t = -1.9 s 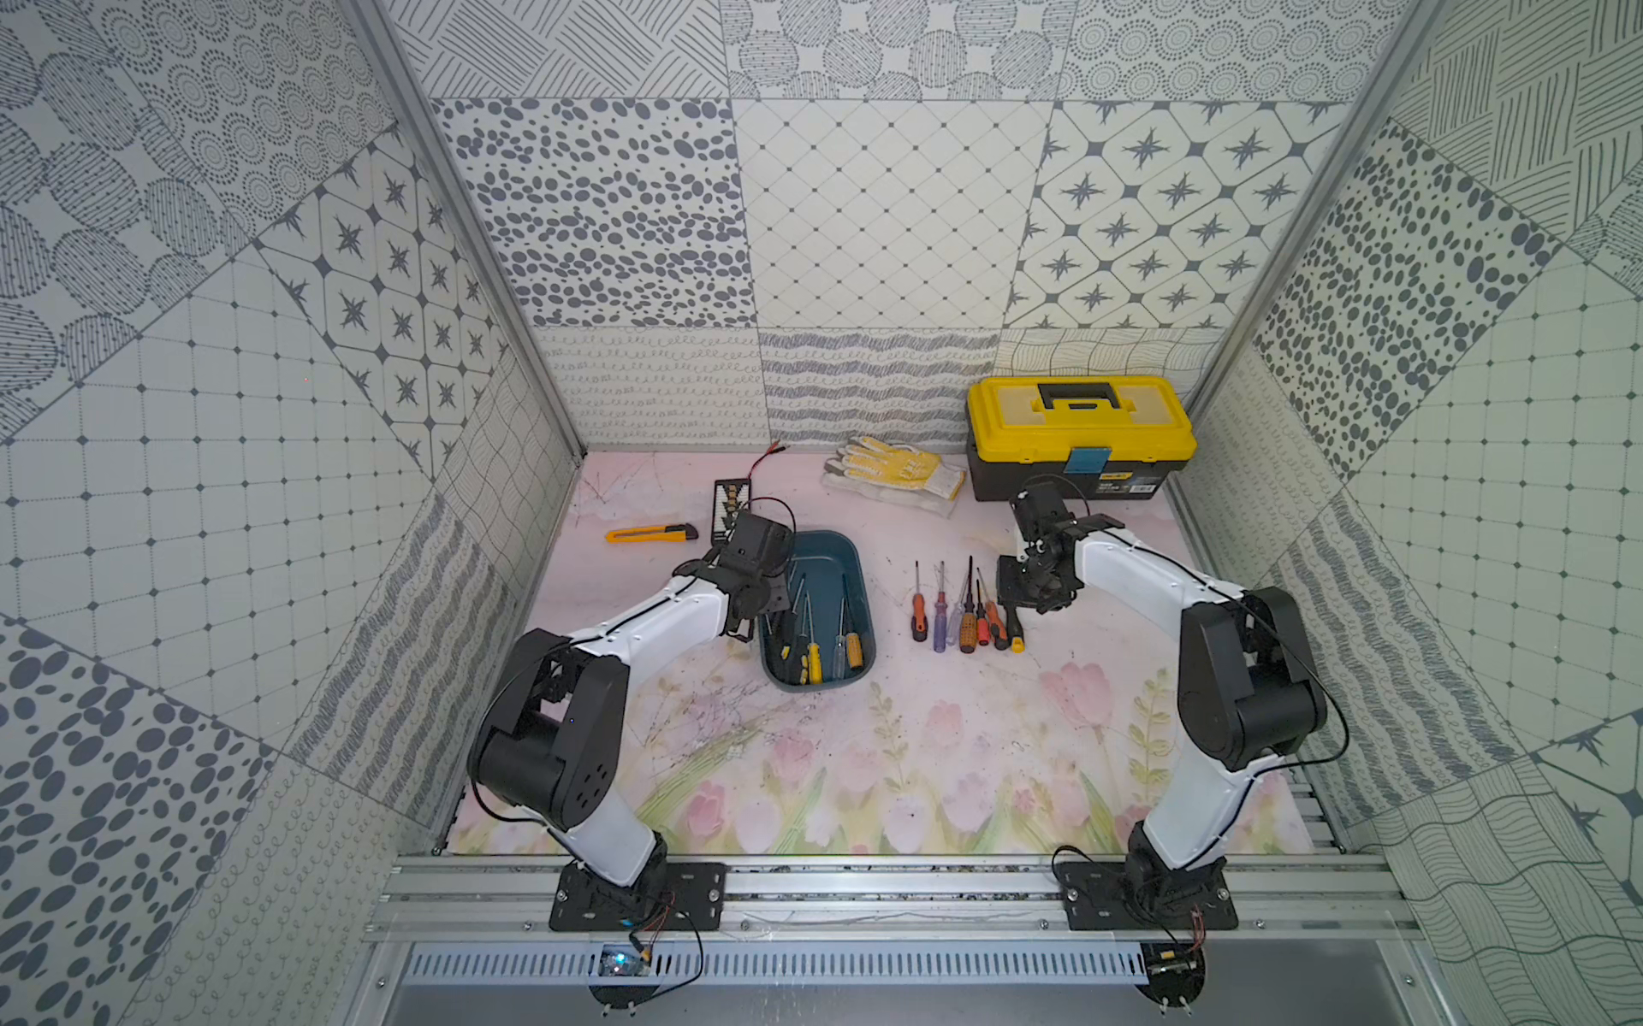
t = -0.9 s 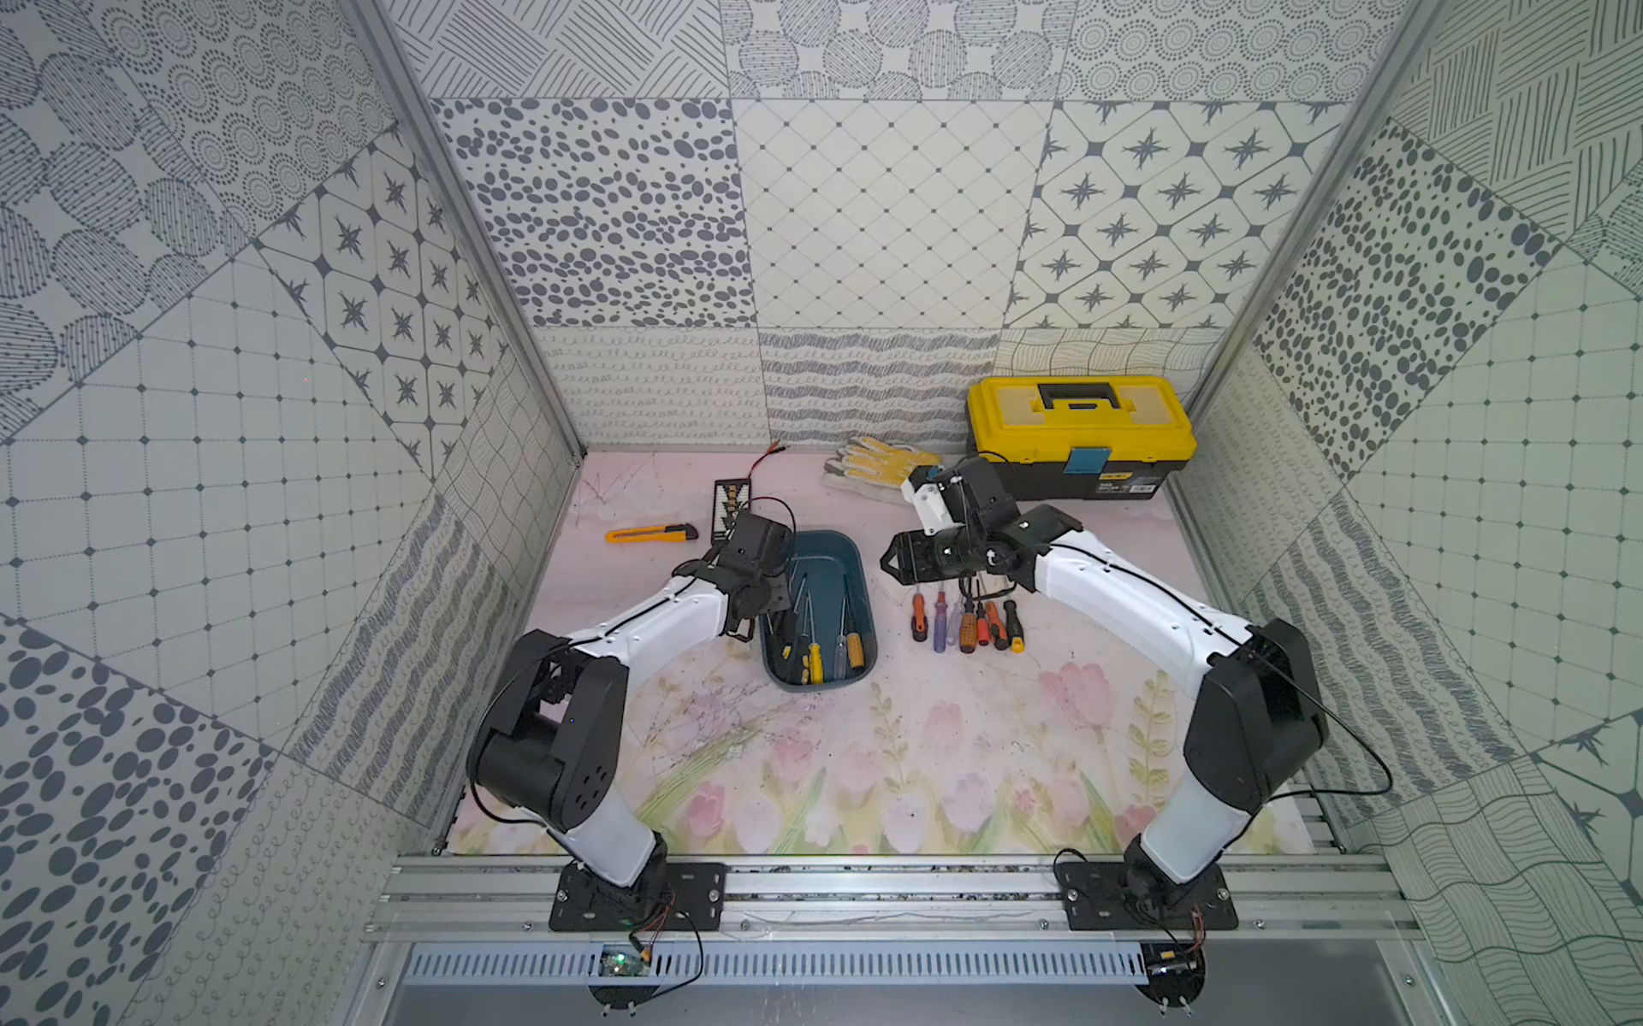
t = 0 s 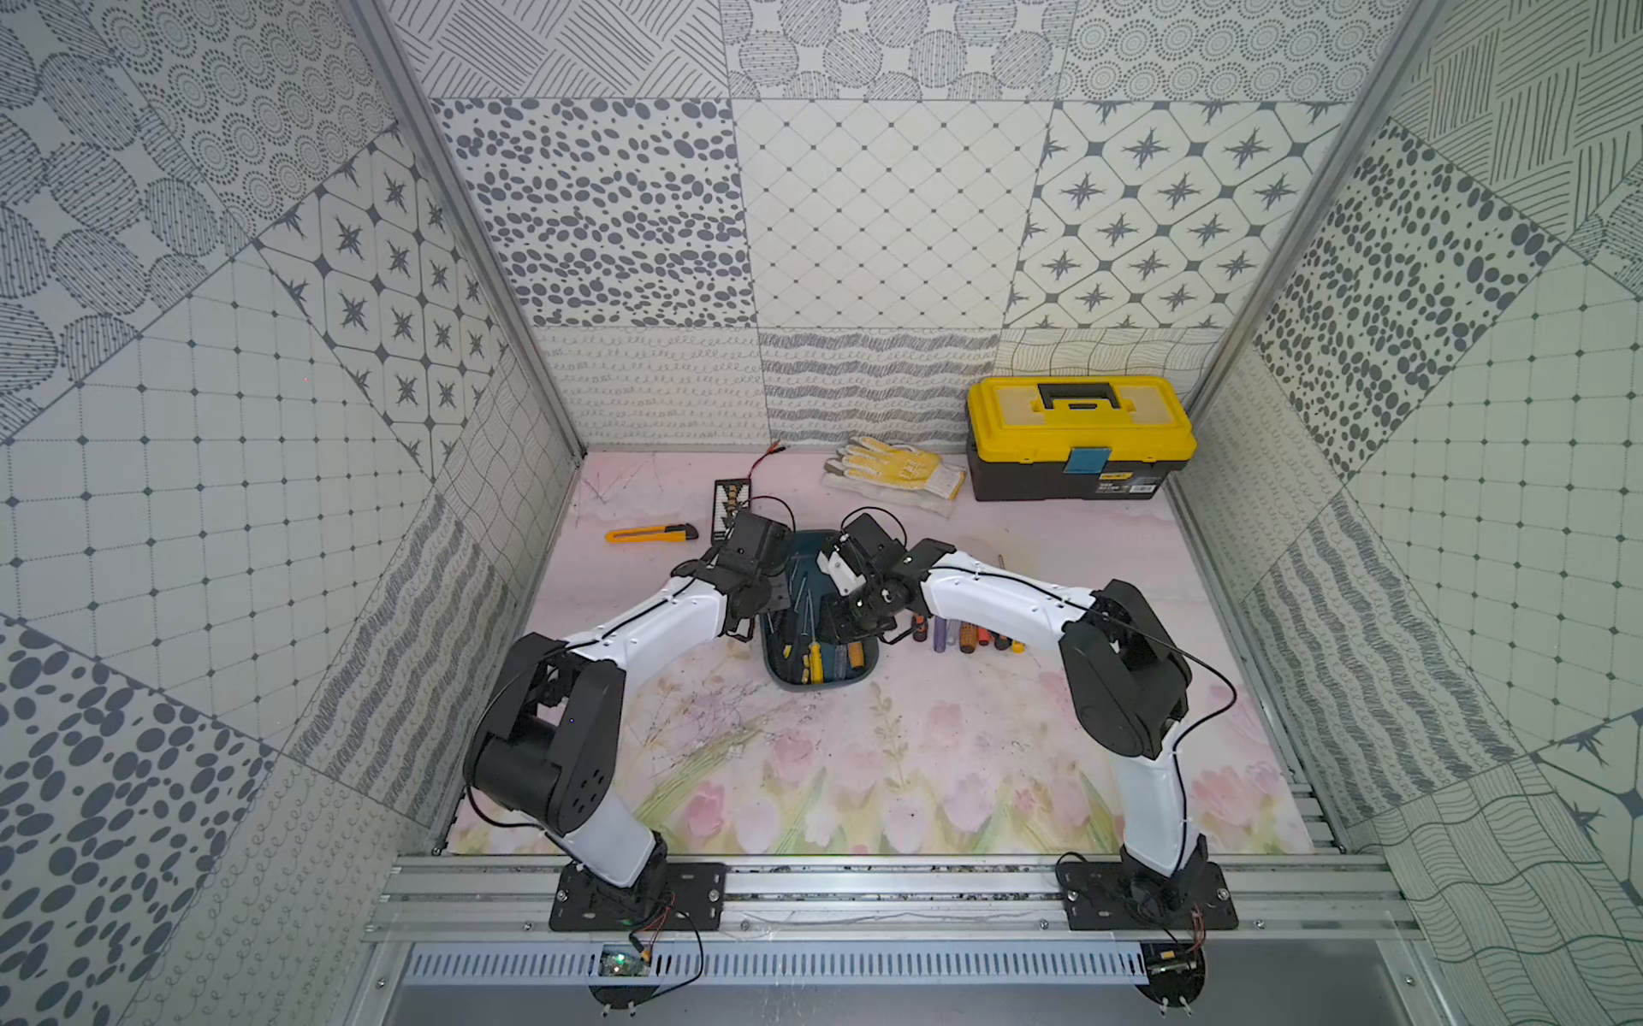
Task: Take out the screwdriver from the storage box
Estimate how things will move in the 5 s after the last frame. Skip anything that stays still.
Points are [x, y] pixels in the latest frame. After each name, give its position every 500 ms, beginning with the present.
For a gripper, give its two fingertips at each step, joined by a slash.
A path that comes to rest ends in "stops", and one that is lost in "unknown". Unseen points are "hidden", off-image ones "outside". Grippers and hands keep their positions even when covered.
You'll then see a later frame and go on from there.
yellow screwdriver: [814, 646] [814, 646] [822, 646] [824, 646] [824, 646] [848, 617] [878, 580] [964, 579] [1023, 603] [1032, 620] [1030, 621]
right gripper: [816, 631]/[834, 639] [811, 644]/[832, 649] [813, 646]/[834, 649] [818, 646]/[832, 647] [819, 646]/[832, 646] [842, 618]/[855, 618] [870, 582]/[883, 582] [958, 581]/[971, 581] [1015, 603]/[1028, 603] [1025, 620]/[1038, 620] [1022, 621]/[1035, 621]

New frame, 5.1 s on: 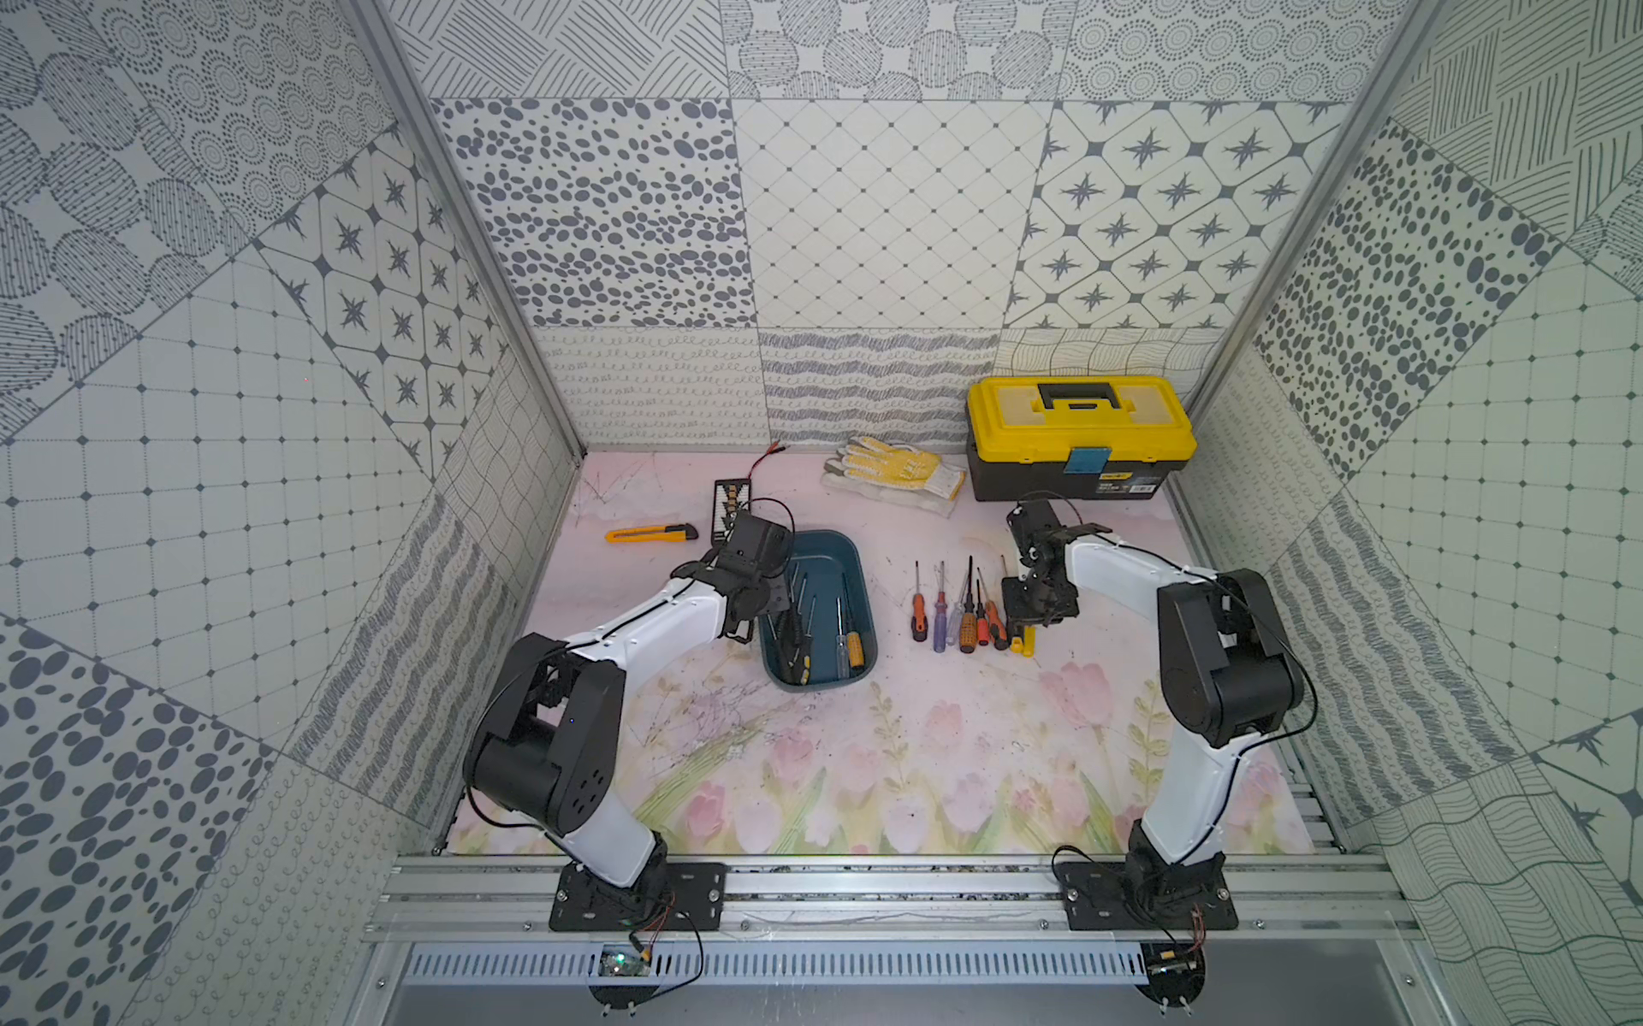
right gripper: [1022, 621]/[1035, 621] [1017, 621]/[1040, 621] [1017, 613]/[1040, 613] [1014, 582]/[1035, 587] [968, 564]/[986, 575] [899, 570]/[917, 583] [841, 599]/[858, 609] [811, 614]/[829, 624] [788, 626]/[806, 634] stops

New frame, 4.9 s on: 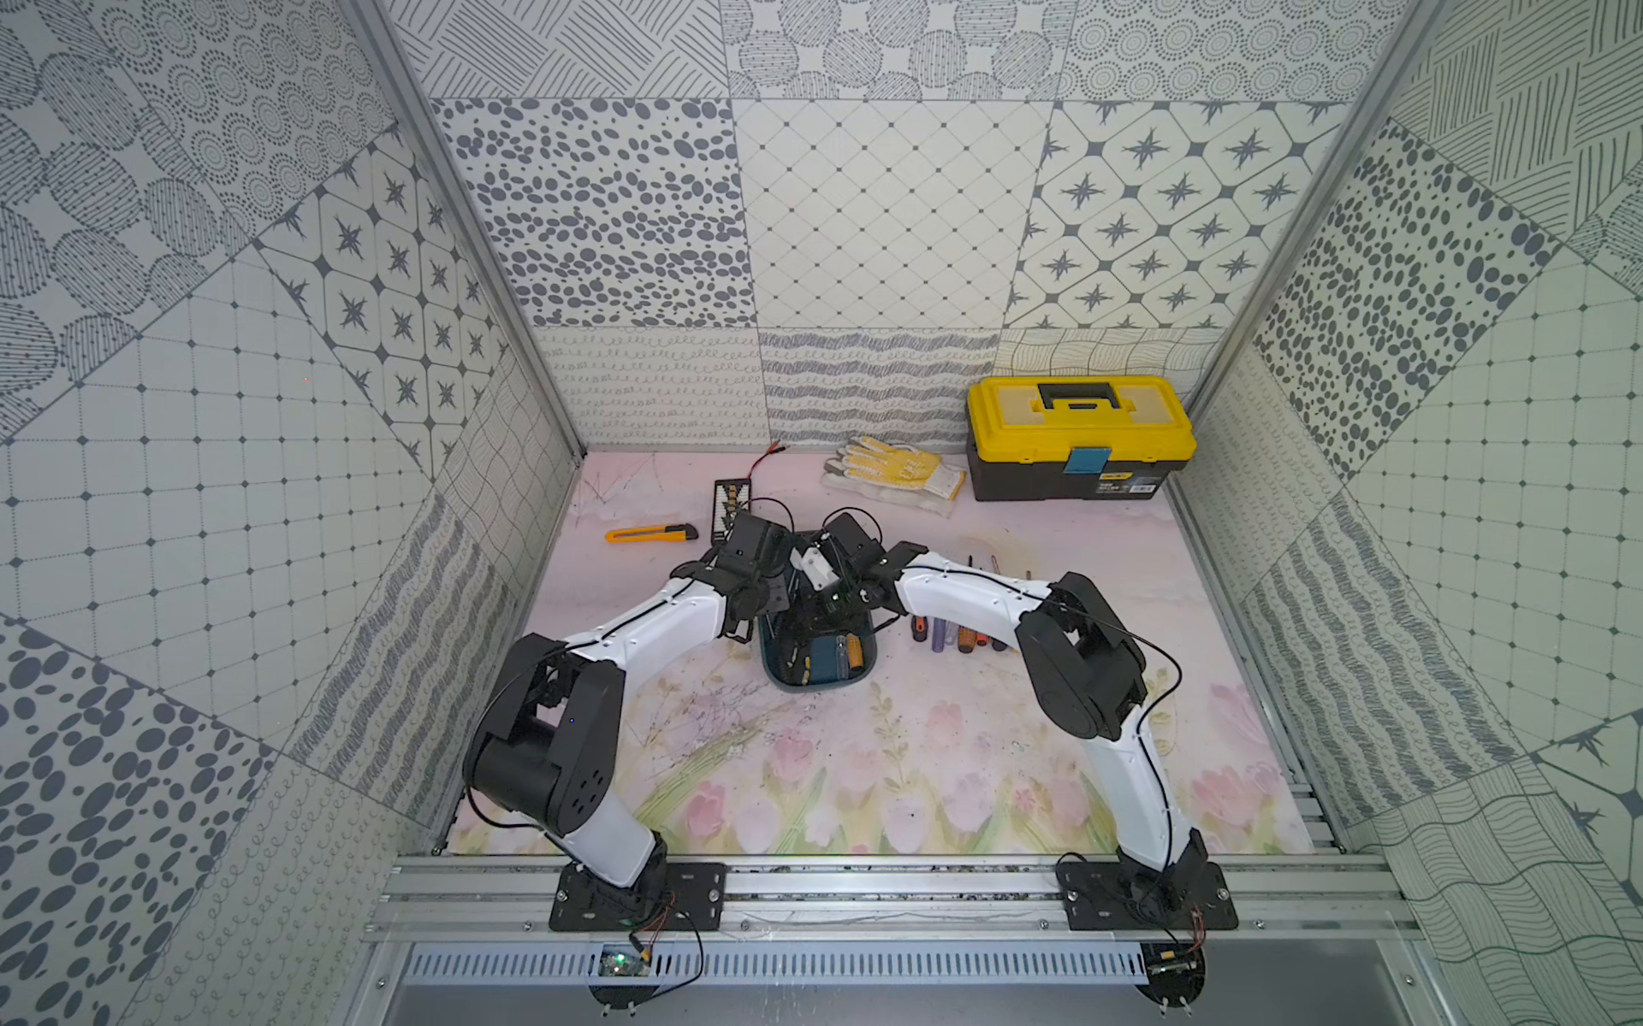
black-handled screwdriver: [796, 618] [798, 613] [839, 592] [886, 588] [895, 597] stops
right gripper: [791, 628]/[801, 631] [793, 623]/[804, 626] [834, 600]/[844, 602] [879, 601]/[892, 603] [889, 611]/[902, 614] [895, 620]/[908, 621] [896, 623]/[909, 623] [893, 623]/[910, 625] [882, 614]/[901, 618] [865, 601]/[883, 606] [821, 610]/[839, 618]

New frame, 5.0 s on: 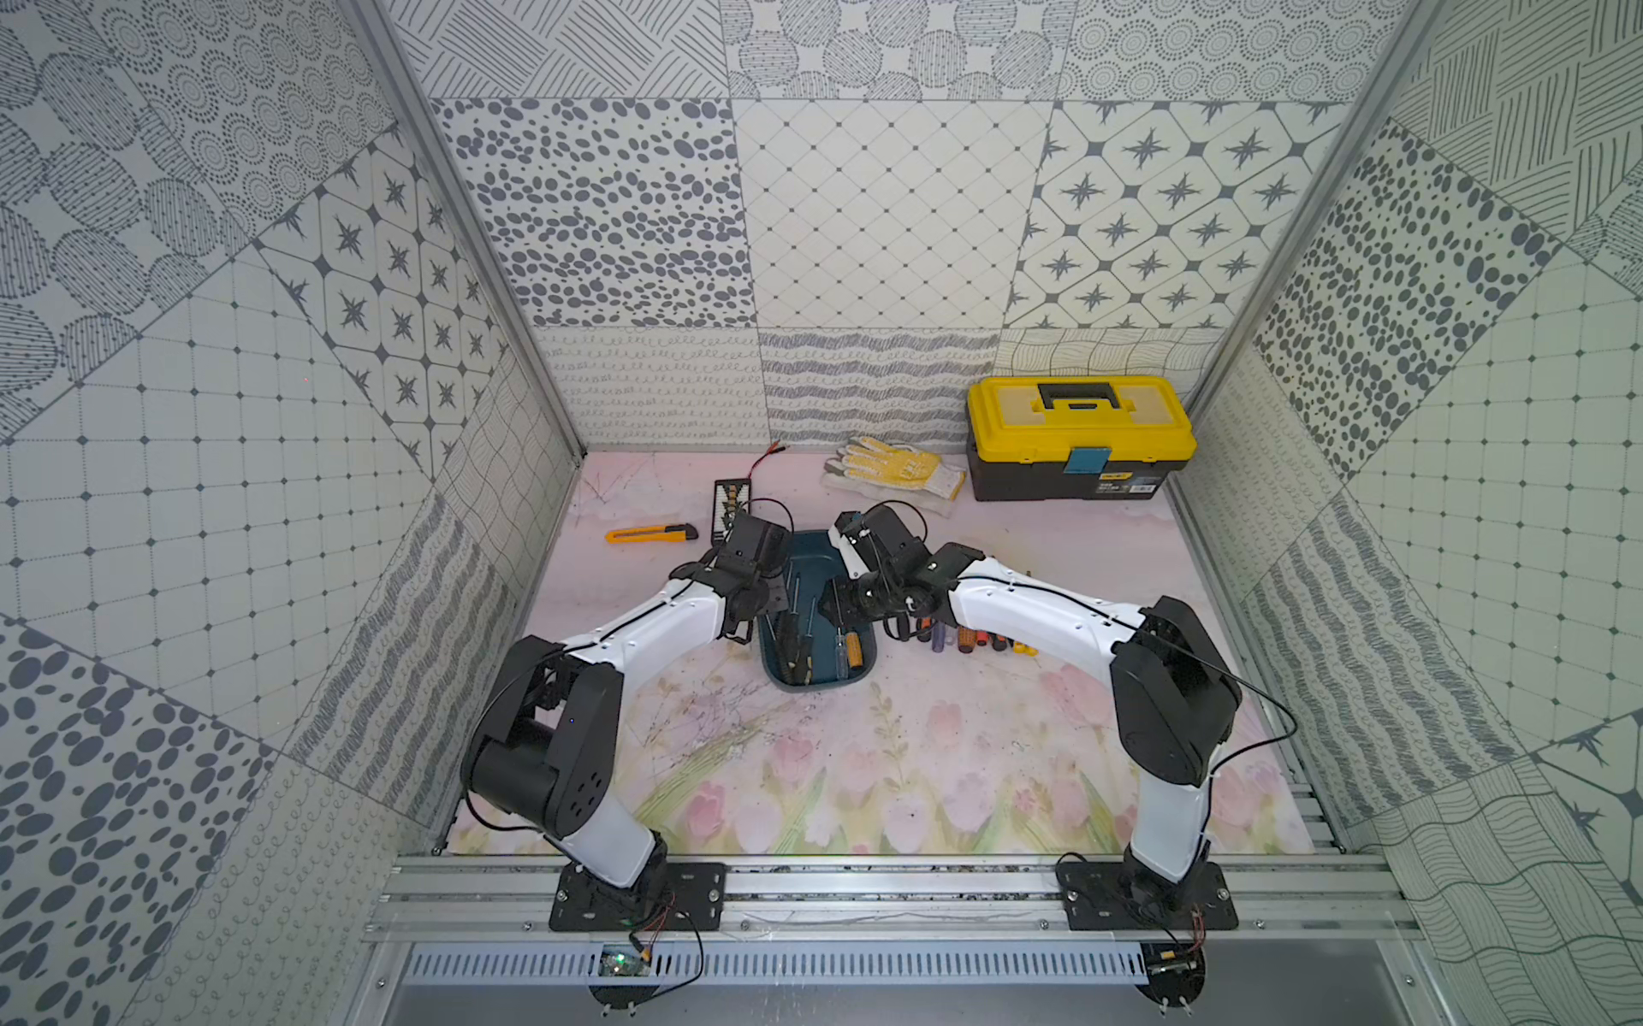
thick black and yellow screwdriver: [793, 649] [793, 649] [793, 649] [793, 649] [793, 649] [794, 648] [801, 644] [813, 639] [824, 620] [888, 589] [983, 579]
right gripper: [821, 610]/[839, 618] [804, 639]/[821, 646] [786, 646]/[806, 652] [784, 645]/[805, 650] [783, 644]/[804, 649] [787, 643]/[804, 645] [793, 639]/[808, 642] [805, 634]/[821, 636] [817, 617]/[832, 619] [881, 587]/[896, 589] [976, 577]/[991, 579]

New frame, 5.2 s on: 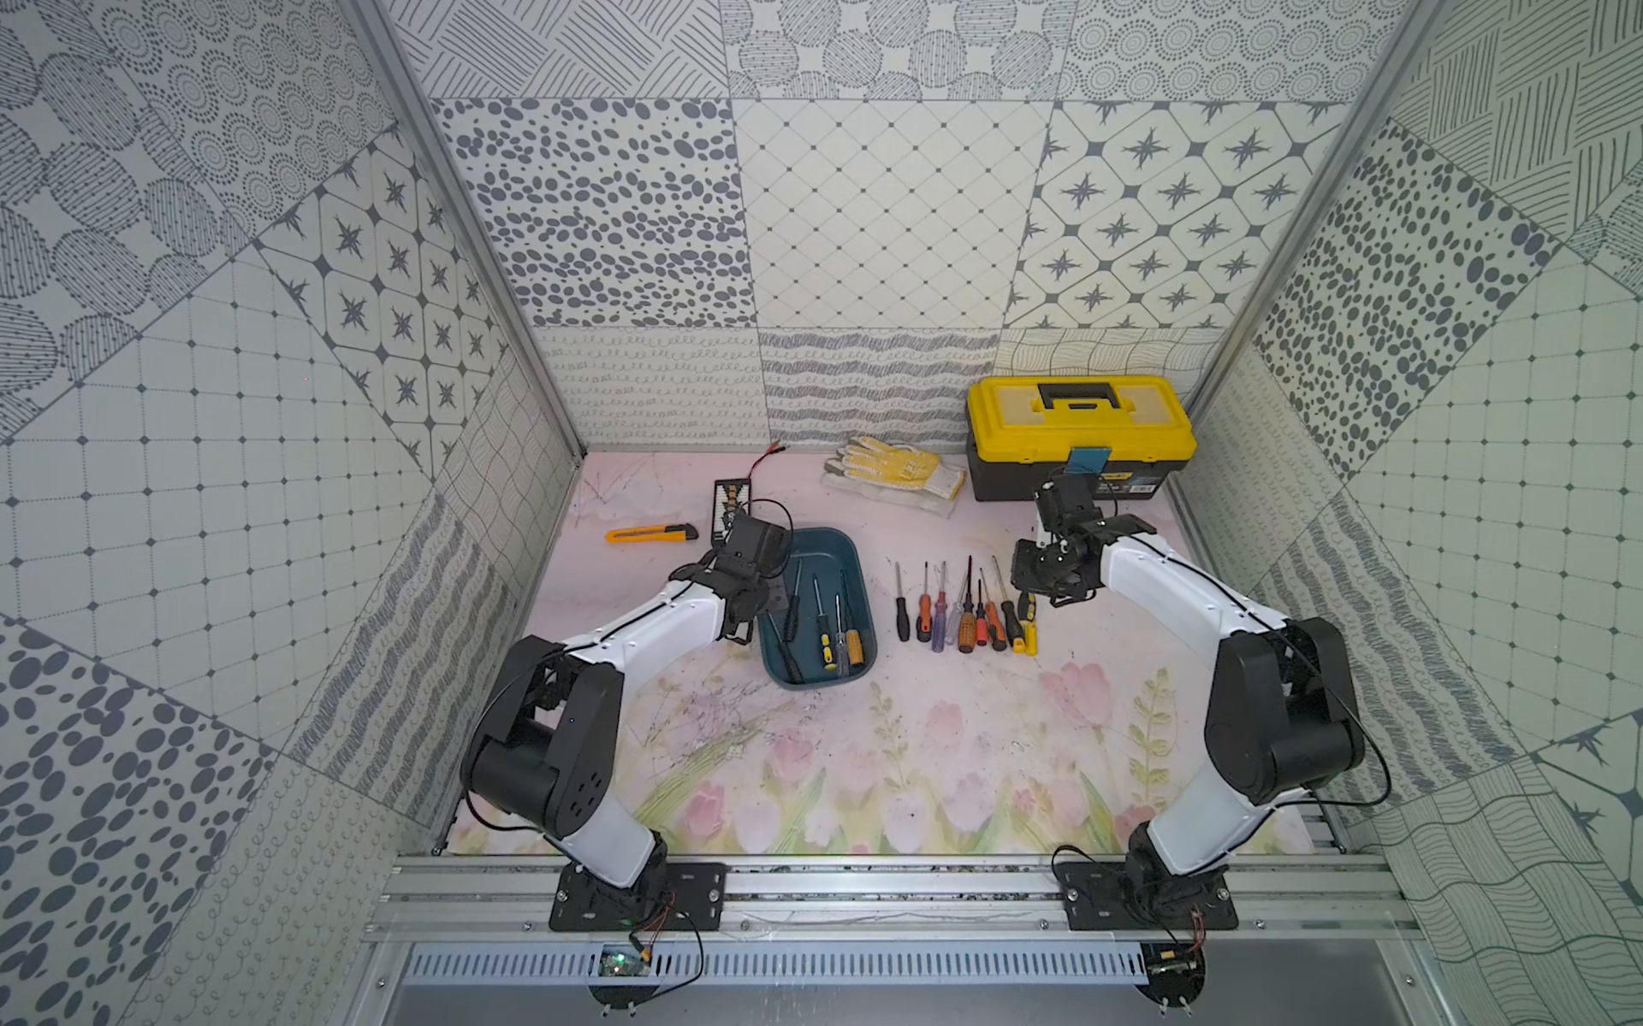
thick black and yellow screwdriver: [1024, 587] [1040, 610] [1043, 619] [1033, 615] [1025, 612] [1024, 610] [1024, 610] [1024, 610] [1024, 610] hidden hidden
right gripper: [1017, 585]/[1032, 587] [1031, 608]/[1046, 608] [1034, 617]/[1050, 617] [1024, 613]/[1039, 613] [1015, 610]/[1033, 610] [1013, 606]/[1033, 607] [995, 582]/[1014, 587] [916, 568]/[934, 577] [830, 593]/[848, 603] [801, 624]/[820, 631] [797, 631]/[818, 637]

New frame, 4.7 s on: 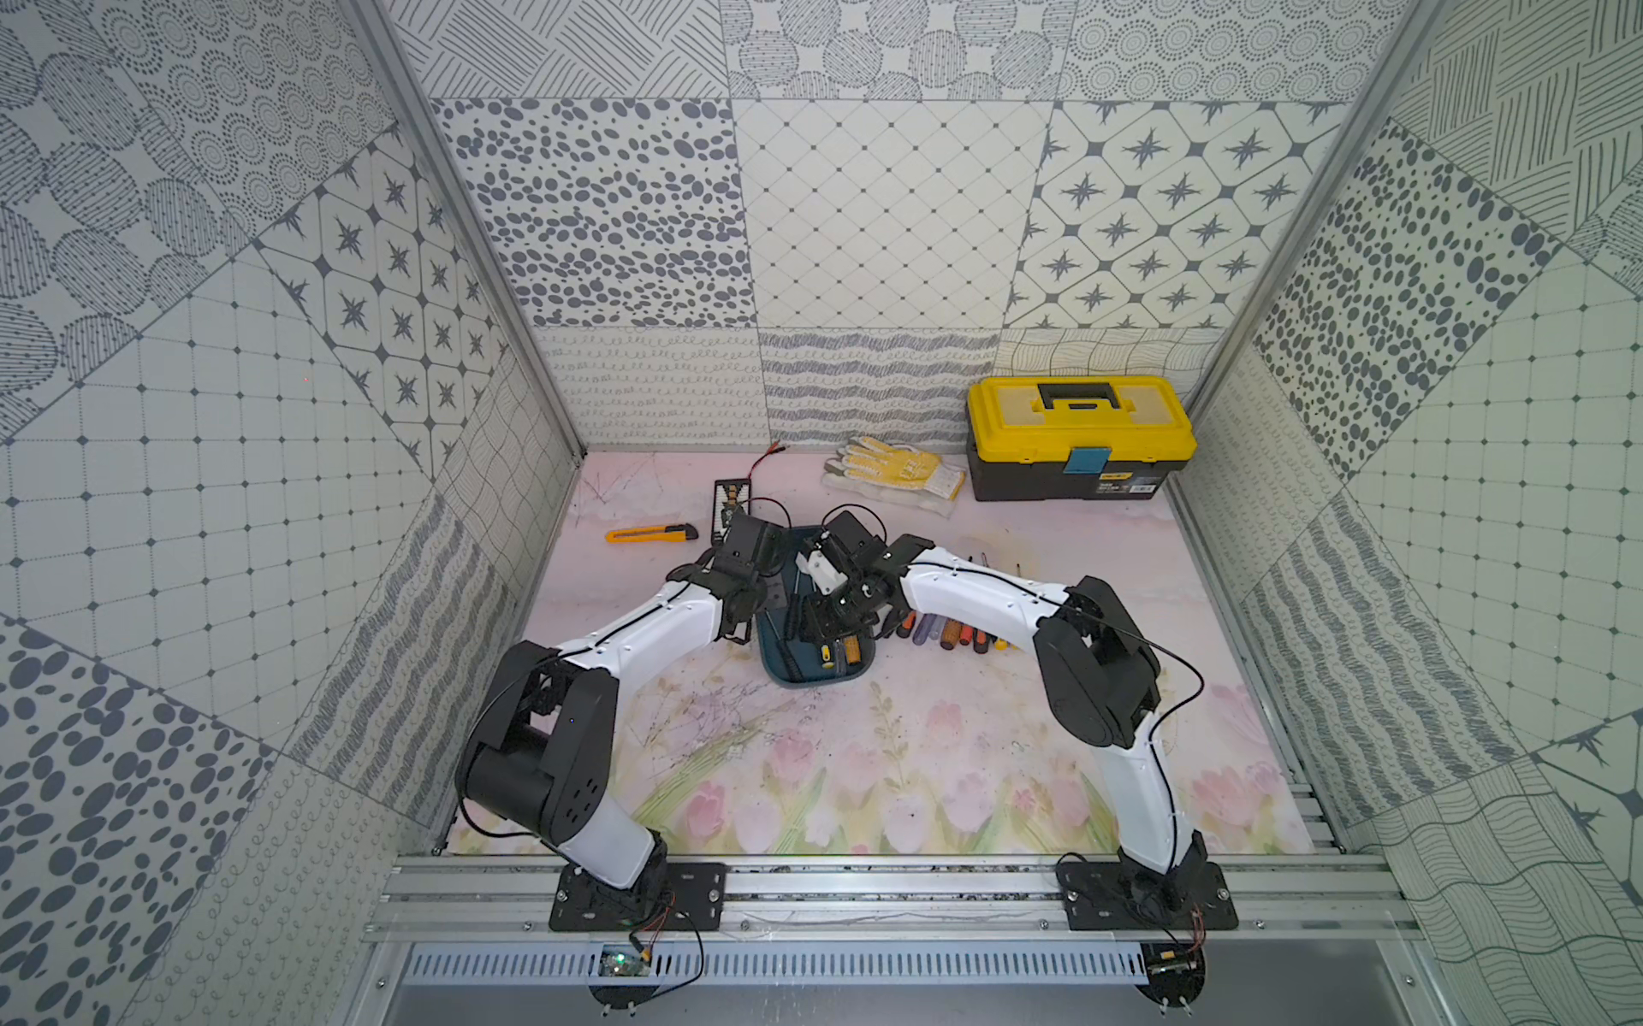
small yellow and black screwdriver: [824, 634] [827, 634] [830, 636] [827, 635] [829, 632] [844, 592] [866, 570] [863, 587] [870, 598] stops
slim black screwdriver: [791, 608] [798, 616] [808, 628] [804, 632] [804, 635] [804, 640] [793, 639] stops
right gripper: [796, 631]/[816, 639] [798, 631]/[819, 636] [817, 634]/[835, 636] [820, 632]/[832, 635] [821, 629]/[834, 632] [836, 591]/[849, 594] [858, 572]/[871, 575] [855, 590]/[868, 593] [863, 600]/[875, 603] [873, 608]/[886, 610] [871, 608]/[888, 610]

